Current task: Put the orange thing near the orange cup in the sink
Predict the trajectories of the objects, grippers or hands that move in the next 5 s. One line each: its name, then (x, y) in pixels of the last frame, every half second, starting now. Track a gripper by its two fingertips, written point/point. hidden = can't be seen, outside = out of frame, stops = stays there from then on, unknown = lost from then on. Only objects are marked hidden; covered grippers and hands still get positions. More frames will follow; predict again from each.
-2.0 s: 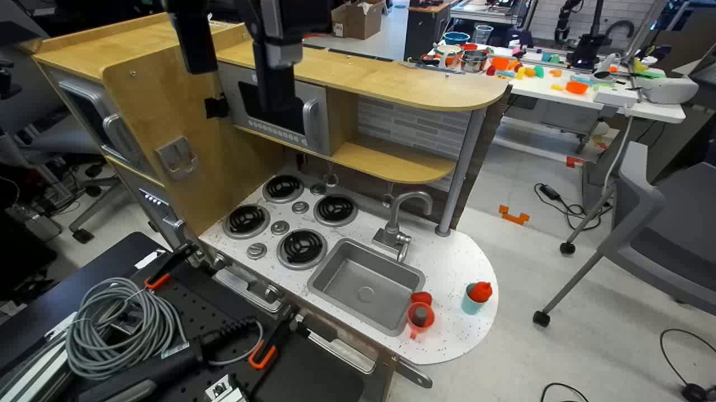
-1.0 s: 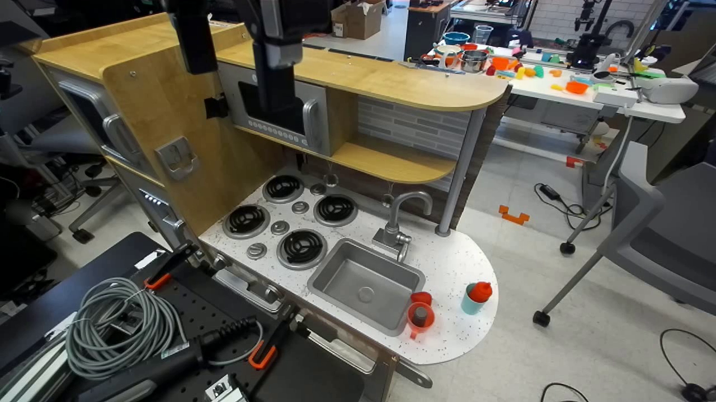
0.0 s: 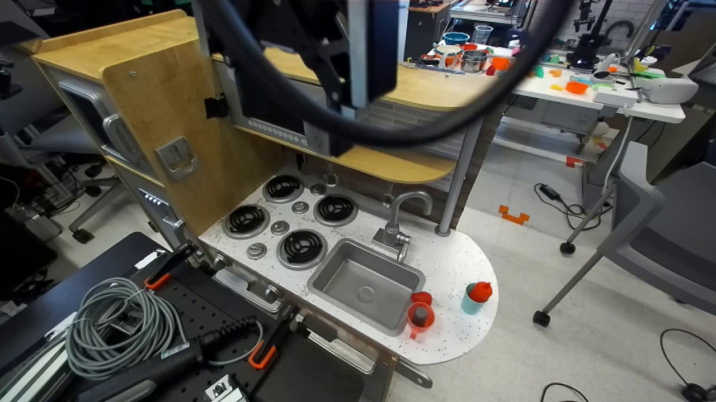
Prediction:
gripper: (343, 152)/(262, 119) (421, 270)/(347, 236) (450, 332)/(386, 302) (471, 328)/(415, 306) (484, 301)/(434, 286) (464, 282)/(421, 272) (453, 287)/(413, 277) (441, 290)/(403, 280) (433, 302)/(396, 292) (430, 301)/(405, 294) (436, 297)/(415, 291)

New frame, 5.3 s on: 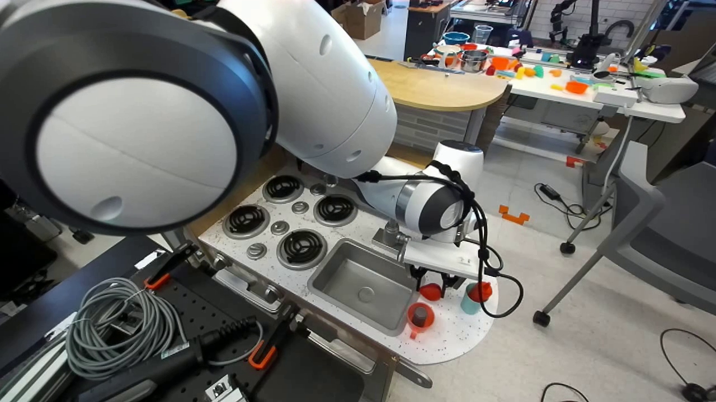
small red-orange toy: (430, 291) (425, 278) (404, 272) (385, 271) (366, 269) (348, 269) (351, 283) (361, 291) (368, 300) stops
gripper: (441, 294)/(420, 289) (436, 280)/(415, 275) (415, 275)/(394, 270) (404, 291)/(381, 285) (373, 274)/(351, 273) (358, 266)/(337, 270) (360, 279)/(340, 285) (368, 286)/(350, 293) (376, 296)/(358, 304) (375, 296)/(359, 305) (382, 291)/(361, 302)

